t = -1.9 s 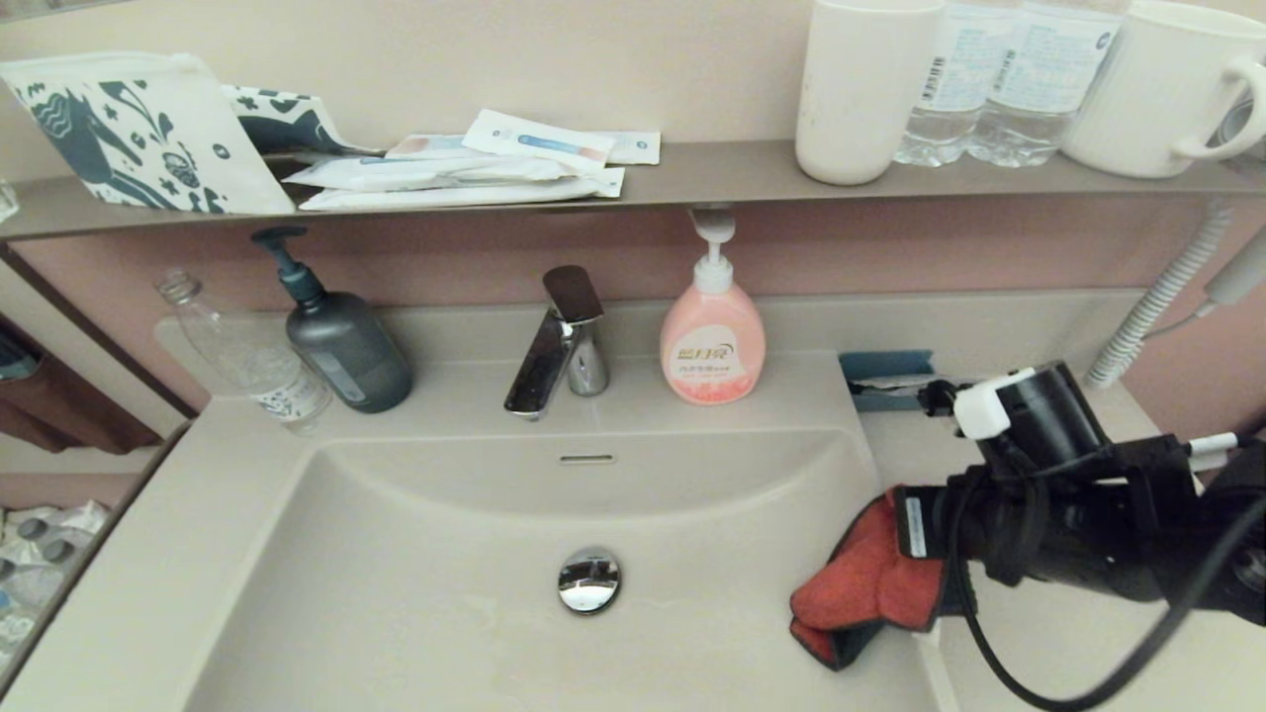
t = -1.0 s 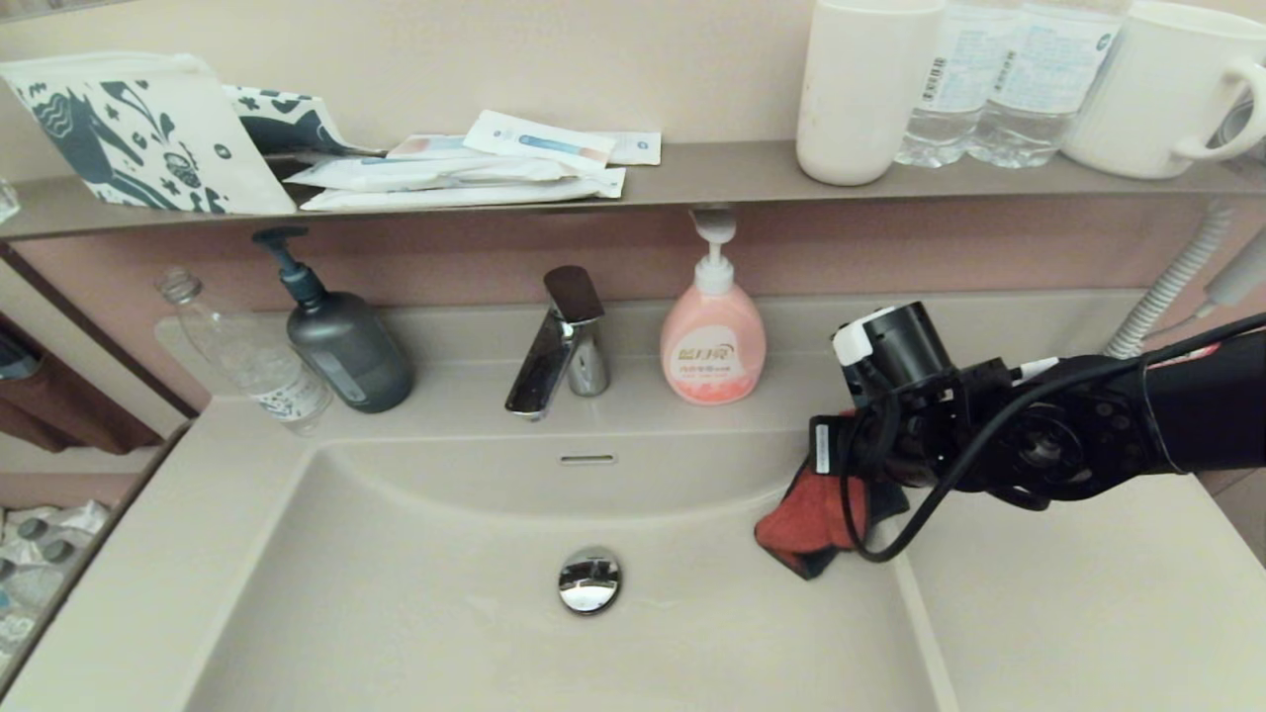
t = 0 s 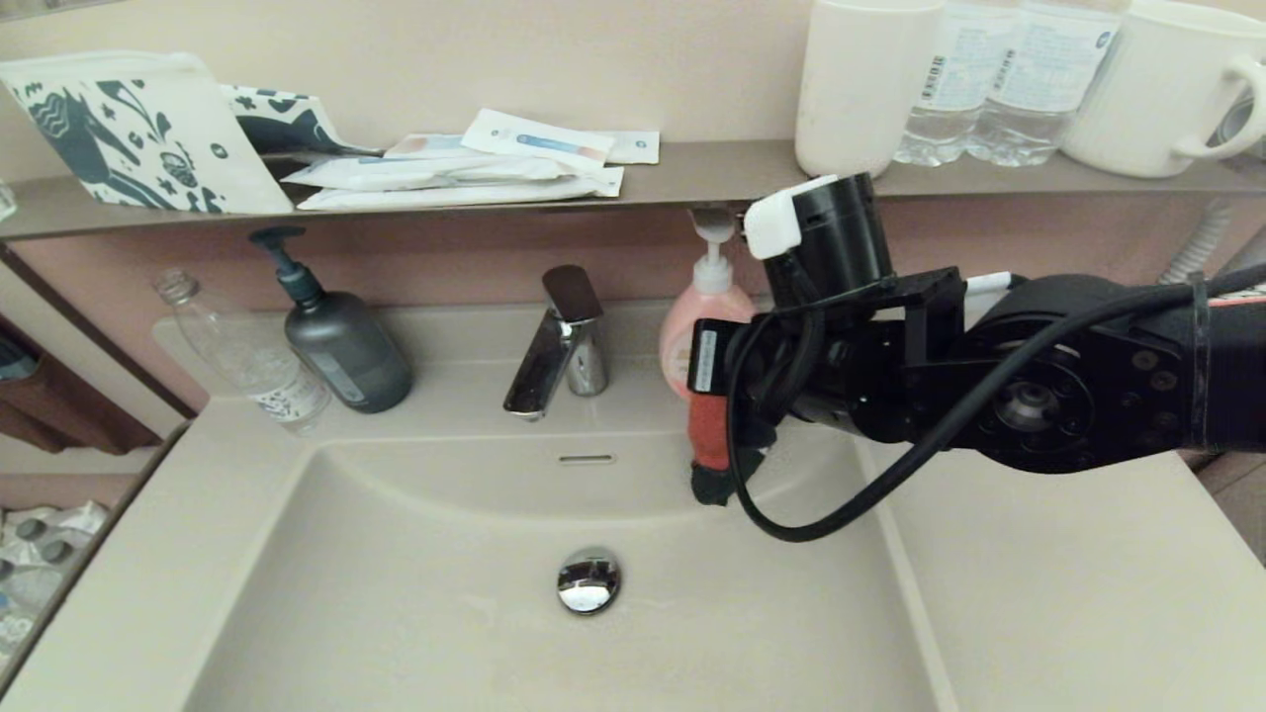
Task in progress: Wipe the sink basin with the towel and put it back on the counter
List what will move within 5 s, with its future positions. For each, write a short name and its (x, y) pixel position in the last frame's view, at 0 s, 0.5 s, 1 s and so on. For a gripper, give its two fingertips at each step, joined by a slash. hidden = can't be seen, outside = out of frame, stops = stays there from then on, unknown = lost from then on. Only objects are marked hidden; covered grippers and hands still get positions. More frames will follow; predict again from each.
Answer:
red and dark grey towel: (728, 435) (666, 427) (662, 408) (683, 457) (691, 465) (698, 480) (698, 494) hidden hidden hidden hidden
robot's right gripper: (702, 339)/(705, 339) (641, 308)/(645, 308) (626, 328)/(630, 328) (651, 406)/(655, 406) (660, 413)/(664, 412) (668, 429)/(672, 429) (667, 434)/(670, 433) (648, 401)/(652, 400) (610, 371)/(614, 371) (626, 388)/(629, 388) (627, 372)/(630, 371)

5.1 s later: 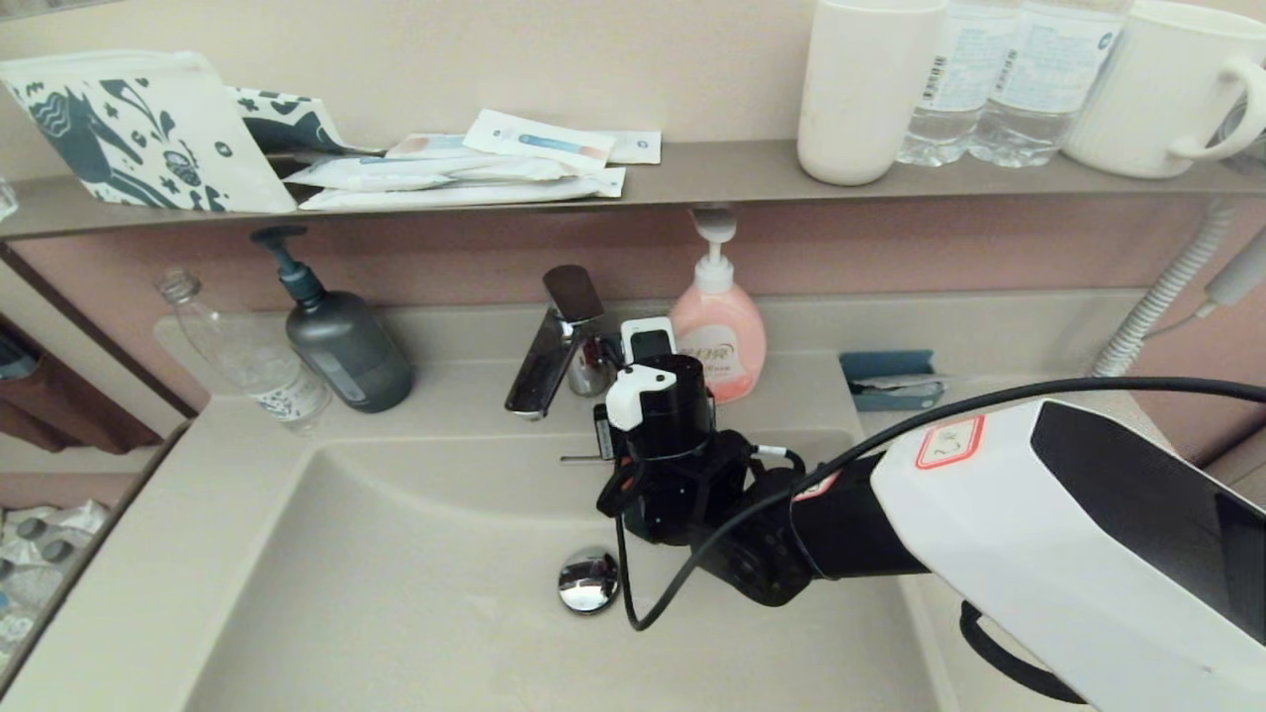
red and dark grey towel: hidden hidden hidden hidden hidden hidden hidden (676, 487) (727, 494) (764, 494) hidden
robot's right gripper: (624, 374)/(628, 374) (611, 384)/(614, 383) (626, 364)/(629, 364) (622, 379)/(625, 378) (609, 394)/(612, 393) (590, 390)/(594, 389) (617, 397)/(620, 396) (659, 411)/(662, 410) (722, 410)/(725, 410) (771, 397)/(774, 396) (711, 458)/(714, 457)

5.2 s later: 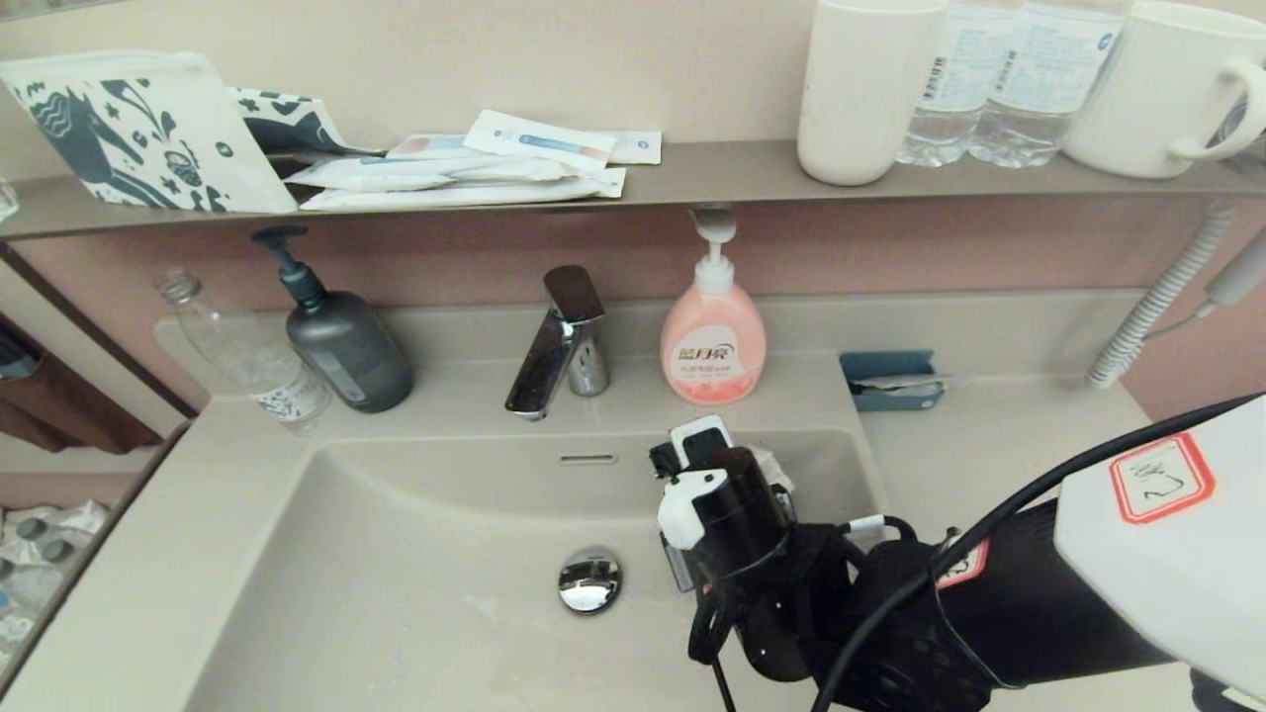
red and dark grey towel: hidden hidden hidden hidden hidden hidden hidden (669, 491) (714, 500) (799, 482) (820, 477)
robot's right gripper: (690, 489)/(693, 488) (623, 468)/(626, 467) (594, 432)/(597, 431) (591, 403)/(594, 403) (578, 399)/(581, 398) (576, 398)/(578, 397) (622, 394)/(624, 394) (665, 398)/(668, 397) (727, 416)/(730, 415) (831, 412)/(834, 412) (892, 407)/(895, 407)

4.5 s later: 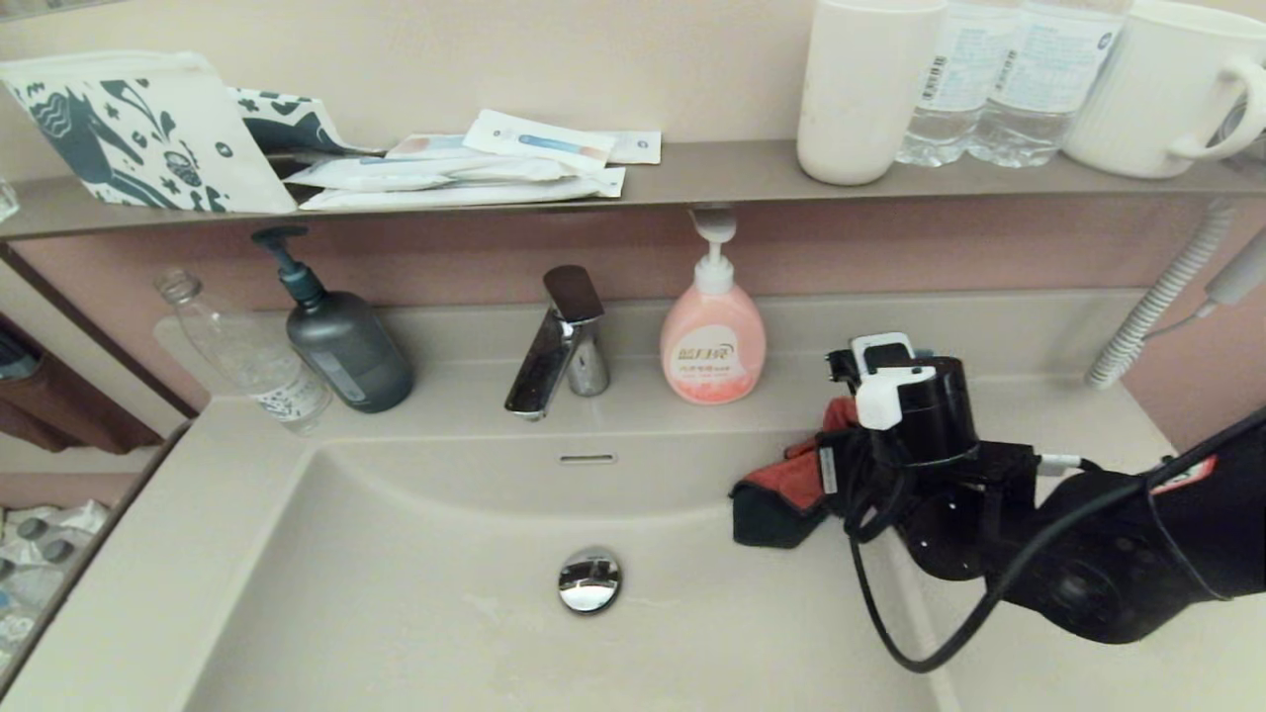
red and dark grey towel: (805, 481) (821, 477) (817, 479) (802, 483) (805, 494) (821, 531) (813, 559) (801, 591) (781, 614) (744, 623) (706, 632)
robot's right gripper: (837, 413)/(841, 413) (890, 407)/(894, 407) (835, 424)/(839, 424) (810, 408)/(813, 408) (825, 444)/(828, 443) (878, 491)/(881, 490) (841, 497)/(845, 495) (850, 546)/(853, 544) (854, 599)/(856, 596) (790, 685)/(793, 683) outside

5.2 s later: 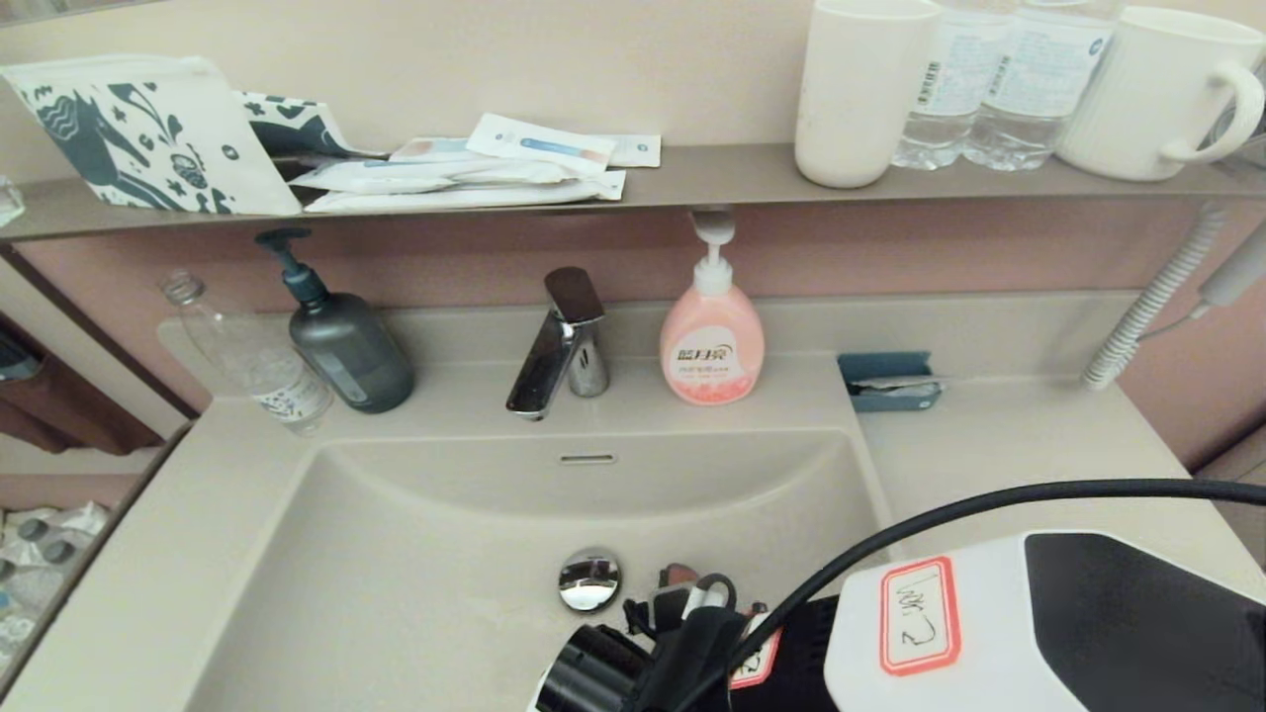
red and dark grey towel: (688, 635) (622, 625) (578, 632) (535, 657) (594, 669) (725, 652) (908, 578) (1196, 619) (1222, 643) (1185, 663) (1147, 670)
robot's right gripper: outside (614, 707)/(618, 706) (543, 687)/(547, 686) (516, 648)/(520, 648) (553, 607)/(557, 607) (681, 601)/(686, 600) (939, 517)/(943, 517) (1238, 557)/(1244, 557) (1254, 585)/(1261, 587) (1171, 641)/(1176, 642) (1086, 634)/(1090, 635)

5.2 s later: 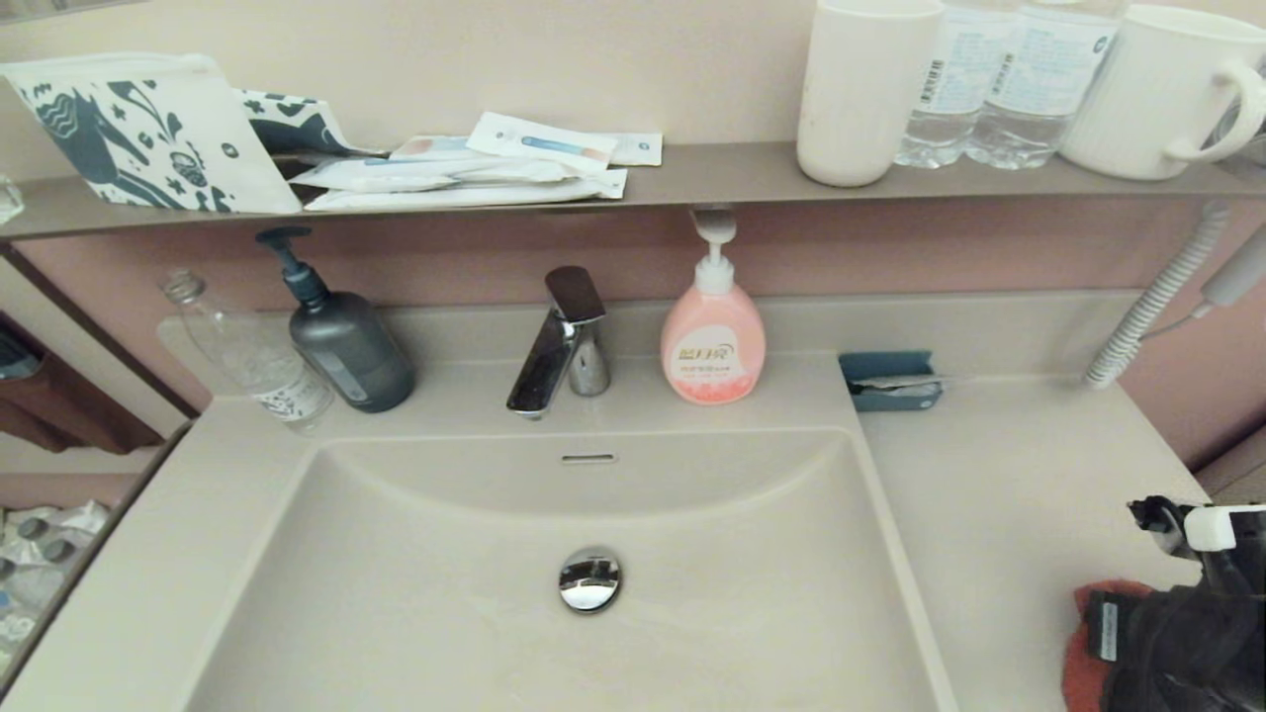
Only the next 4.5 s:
red and dark grey towel: (1132, 657) (1177, 636) (1174, 619) (1140, 604) (1094, 606) (1054, 605) (1052, 589) (1073, 571) stops
robot's right gripper: (1079, 608)/(1083, 609) (1155, 596)/(1159, 597) (1183, 563)/(1187, 564) (1089, 562)/(1093, 563) (1022, 633)/(1026, 633) (983, 598)/(986, 598) (962, 521)/(966, 521) (1025, 507)/(1029, 508) (1012, 491)/(1058, 495) (1084, 519)/(1156, 526)

